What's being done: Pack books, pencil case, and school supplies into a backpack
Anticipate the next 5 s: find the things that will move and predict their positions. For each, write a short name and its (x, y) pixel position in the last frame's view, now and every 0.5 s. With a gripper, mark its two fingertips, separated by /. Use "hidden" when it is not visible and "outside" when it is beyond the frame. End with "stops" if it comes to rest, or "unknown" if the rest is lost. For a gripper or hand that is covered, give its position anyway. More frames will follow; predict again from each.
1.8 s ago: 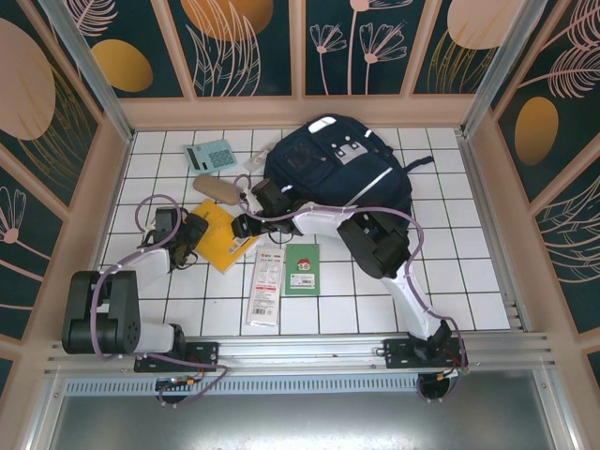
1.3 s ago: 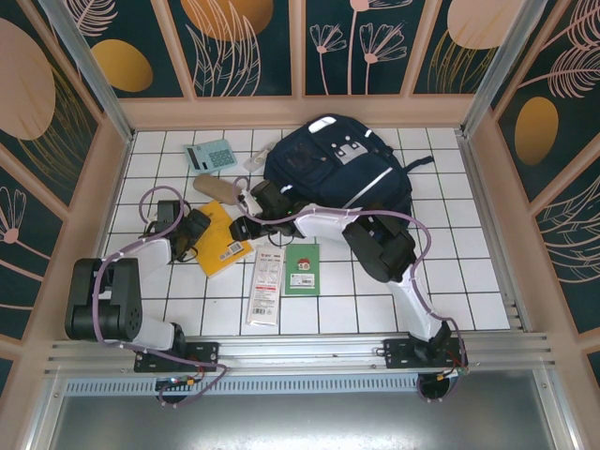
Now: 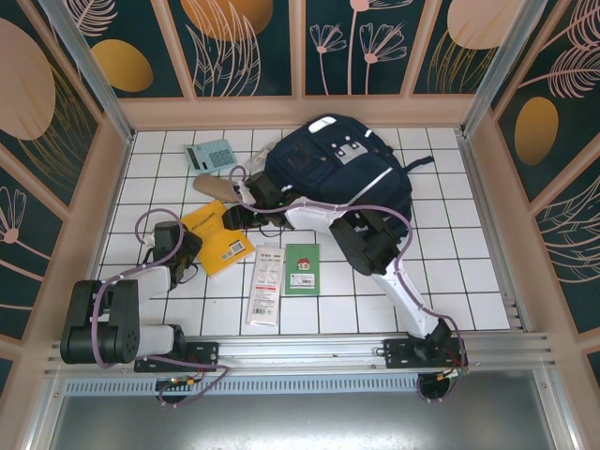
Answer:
robot's left gripper: (191, 246)/(193, 238) (191, 246)/(193, 238) (191, 246)/(193, 237) (193, 255)/(195, 244) (197, 257)/(199, 246) (199, 251)/(201, 244) (199, 247)/(199, 244) (198, 247)/(199, 243) stops
robot's right gripper: (220, 221)/(231, 219) (215, 211)/(224, 211) (205, 233)/(212, 231) (222, 225)/(232, 221) (229, 214)/(240, 210) (227, 222)/(238, 218) (226, 218)/(235, 216) (224, 213)/(231, 212) (223, 214)/(228, 213) stops

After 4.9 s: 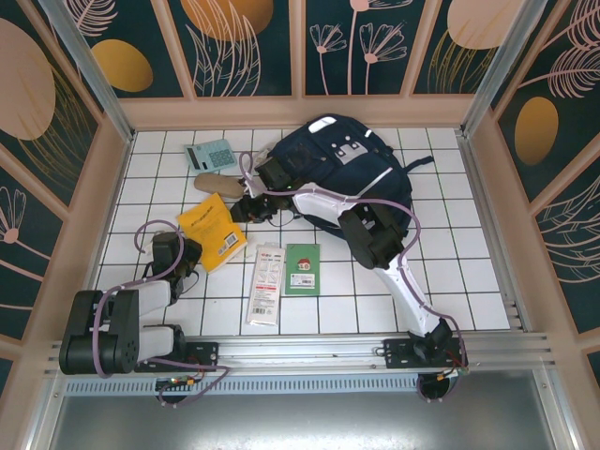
yellow book: (213, 233) (210, 231) (208, 229) (212, 230) (216, 231) (223, 227) (255, 202) (349, 188) (434, 192) (445, 199) (434, 198)
robot's left gripper: (195, 247)/(195, 243) (193, 247)/(193, 243) (194, 247)/(195, 243) (195, 248)/(196, 243) (198, 248)/(199, 244) (198, 253)/(201, 240) (194, 226)/(199, 212) (271, 199)/(283, 192) (338, 203)/(352, 202) (365, 215)/(380, 219) (374, 215)/(375, 215)
robot's right gripper: (226, 219)/(232, 219) (218, 213)/(222, 214) (215, 219)/(221, 222) (212, 239)/(219, 241) (218, 236)/(227, 238) (225, 236)/(228, 237) (257, 210)/(259, 211) (348, 188)/(351, 189) (427, 201)/(430, 203) (434, 206)/(437, 210) (433, 207)/(435, 210)

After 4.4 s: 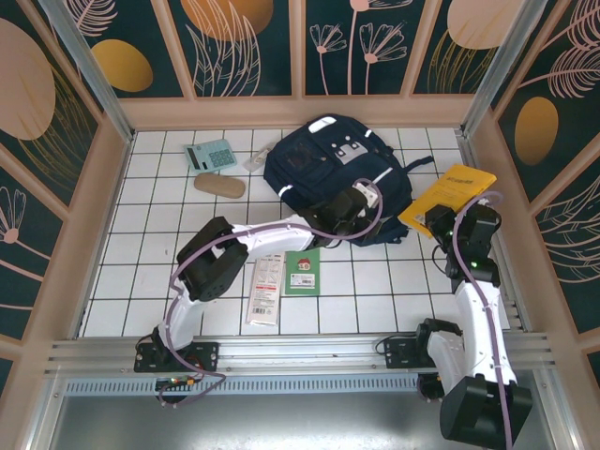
yellow book: (447, 200) (436, 198) (425, 197) (401, 193) (380, 188) (370, 182) (359, 179) hidden hidden hidden hidden
robot's left gripper: (364, 215)/(378, 219) (373, 215)/(377, 217) (368, 191)/(369, 191) (362, 170)/(363, 170) (363, 170)/(365, 170) (366, 169)/(367, 169) (364, 166)/(365, 166) (364, 168)/(365, 168) stops
robot's right gripper: (434, 206)/(436, 209) (433, 207)/(436, 210) (427, 209)/(429, 212) (391, 198)/(393, 200) (373, 188)/(375, 191) (361, 176)/(362, 179) (347, 172)/(353, 181) (355, 177)/(362, 182) (345, 167)/(349, 170) (344, 171)/(352, 178) (351, 175)/(361, 182)

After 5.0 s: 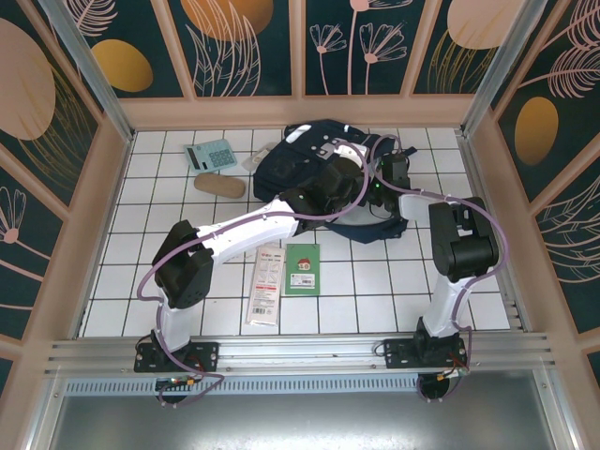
robot's left gripper: (364, 171)/(365, 171) (367, 173)/(368, 173) (366, 177)/(367, 177) (354, 176)/(355, 176) (340, 168)/(341, 168) (325, 168)/(337, 164) (284, 164)/(309, 152) (234, 199)/(255, 182) (206, 202)/(220, 185) (187, 188)/(196, 172) (194, 193)/(207, 171)
robot's right gripper: (351, 175)/(361, 182) (340, 170)/(346, 176) (338, 169)/(341, 176) (360, 178)/(366, 186) (378, 191)/(387, 198) (362, 201)/(374, 204) (359, 203)/(371, 206) (337, 205)/(350, 205) (317, 219)/(330, 217) (308, 215)/(321, 213) (306, 217)/(320, 214)

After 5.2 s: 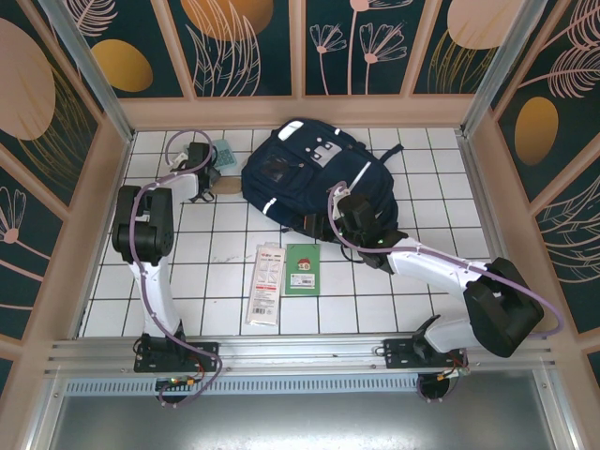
brown pencil case: (216, 186) (217, 211) (226, 233) (241, 248) (237, 248) (233, 248) (256, 221) (326, 198) (394, 199) (414, 207) (400, 209)
robot's left gripper: (196, 190)/(205, 171) (189, 207)/(197, 192) (215, 228)/(226, 215) (198, 227)/(217, 204) (179, 210)/(198, 182) (183, 211)/(202, 184) (190, 210)/(209, 187) (233, 194)/(251, 181) (320, 194)/(339, 193) (358, 212)/(376, 218) (361, 200)/(361, 201)
robot's right gripper: (306, 217)/(320, 214) (306, 215)/(319, 212) (296, 222)/(309, 218) (256, 241)/(271, 229) (237, 251)/(252, 233) (235, 260)/(245, 244) (247, 248)/(259, 233) (323, 206)/(341, 201) (390, 208)/(409, 214) (405, 214)/(422, 223) (393, 215)/(410, 222)

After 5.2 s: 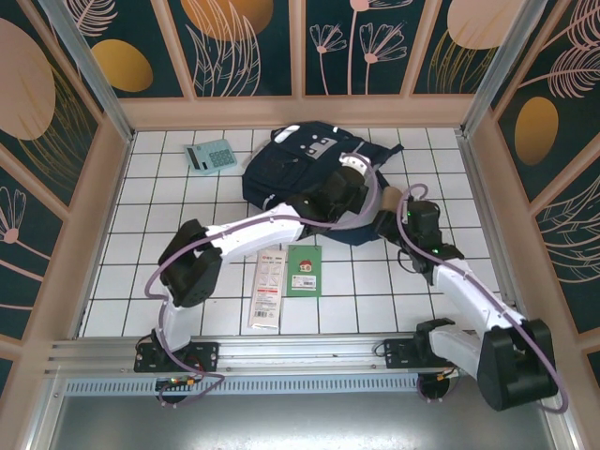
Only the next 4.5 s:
brown pencil case: (389, 208) (371, 196) (353, 185) (351, 185) stops
small green notebook: (304, 271) (304, 271) (304, 271) (304, 271) (304, 271) (304, 271) (301, 269) (304, 266) (309, 263) (313, 260)
robot's left gripper: (355, 177)/(356, 178) (347, 169)/(348, 169) (343, 168)/(344, 168) (339, 167)/(340, 167) (336, 163)/(337, 163) (331, 158)/(332, 158) stops
robot's right gripper: (378, 215)/(395, 221) (346, 189)/(362, 195) (336, 183)/(358, 193) (346, 196)/(367, 202) (306, 248)/(333, 246) (287, 281)/(319, 275) (282, 281)/(314, 275) (295, 279)/(327, 274) (302, 279)/(334, 271) (307, 277)/(337, 266)

